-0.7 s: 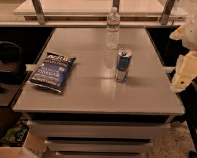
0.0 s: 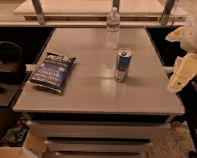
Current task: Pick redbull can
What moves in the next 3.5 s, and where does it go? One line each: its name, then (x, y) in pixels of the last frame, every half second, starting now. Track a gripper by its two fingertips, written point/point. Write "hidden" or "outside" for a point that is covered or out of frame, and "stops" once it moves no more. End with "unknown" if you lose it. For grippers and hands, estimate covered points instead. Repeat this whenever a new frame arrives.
white robot gripper with yellow fingers: (166, 38)/(170, 90) (157, 42)/(158, 90) (147, 46)/(147, 89) (138, 49)/(137, 89) (129, 49)/(130, 87) (120, 52)/(123, 85) (115, 56)/(116, 79) (112, 59)/(114, 75)

